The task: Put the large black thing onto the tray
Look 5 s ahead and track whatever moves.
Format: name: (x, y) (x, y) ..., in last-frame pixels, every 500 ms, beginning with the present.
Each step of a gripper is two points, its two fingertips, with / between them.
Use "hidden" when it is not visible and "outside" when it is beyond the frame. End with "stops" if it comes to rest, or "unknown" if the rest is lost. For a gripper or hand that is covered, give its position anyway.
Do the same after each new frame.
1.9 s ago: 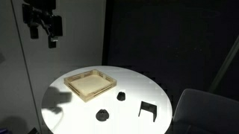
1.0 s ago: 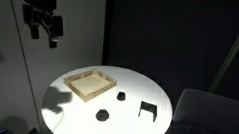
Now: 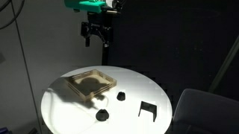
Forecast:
gripper: (103, 52)/(88, 47) (105, 52)/(90, 47) (105, 55)/(90, 50) (112, 73)/(99, 67) (124, 87)/(110, 80) (135, 94)/(119, 86) (136, 93)/(120, 86) (135, 96)/(120, 89) (145, 105)/(128, 98) (150, 107)/(134, 102) (149, 108)/(134, 103)

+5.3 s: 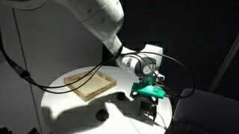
large black U-shaped bracket: (148, 110) (148, 110) (150, 110) (152, 107) (153, 96) (141, 88) (122, 85) (113, 82) (112, 82) (105, 82) (97, 80)
gripper: (150, 109)/(135, 104) (148, 113)/(137, 109) (144, 112)/(141, 111) (144, 110)/(143, 110) (145, 99)/(144, 98) (135, 89)/(133, 89) (115, 87)/(114, 87) (106, 84)/(105, 84) (106, 84)/(104, 84) (99, 85)/(97, 85) (91, 82)/(90, 82)

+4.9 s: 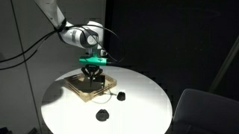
large black U-shaped bracket: (98, 80) (94, 81) (93, 82) (92, 83) stops
gripper: (92, 82)/(91, 82) (89, 83)/(88, 83) (85, 83)/(84, 83) (85, 86)/(84, 86) (87, 84)/(86, 85) (91, 84)/(84, 85) (94, 81)/(82, 83) (96, 77)/(84, 77) (97, 76)/(85, 74) (94, 77)/(84, 73) (93, 74)/(84, 69)

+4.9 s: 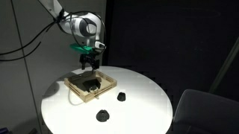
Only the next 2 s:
gripper: (93, 74)/(84, 69) (94, 76)/(84, 71) (93, 79)/(81, 74) (95, 76)/(82, 71) (94, 76)/(82, 70)

